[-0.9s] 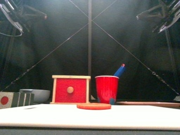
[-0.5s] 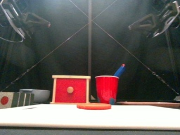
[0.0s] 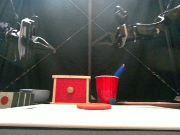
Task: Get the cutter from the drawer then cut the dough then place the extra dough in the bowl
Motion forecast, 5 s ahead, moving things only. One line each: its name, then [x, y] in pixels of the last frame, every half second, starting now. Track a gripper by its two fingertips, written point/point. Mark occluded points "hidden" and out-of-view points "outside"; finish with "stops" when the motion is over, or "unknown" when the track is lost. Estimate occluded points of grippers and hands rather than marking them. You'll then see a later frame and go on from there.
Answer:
red drawer with wooden knob: [71, 90] [71, 90] [71, 90] [71, 90] [71, 90] [71, 90] [70, 91] [70, 91] [69, 91] [67, 90] [65, 90]
robot's left gripper: [52, 51]/[52, 51] [55, 67]/[55, 67] [62, 70]/[62, 70] [59, 81]/[67, 70] [62, 89]/[71, 76] [61, 93]/[70, 82] [62, 92]/[71, 80] [63, 93]/[71, 82] [63, 93]/[71, 84] [60, 92]/[69, 82] [58, 92]/[67, 81]
robot's right gripper: [94, 44]/[94, 44] [69, 62]/[69, 62] [67, 75]/[67, 75] [67, 75]/[67, 75] stops

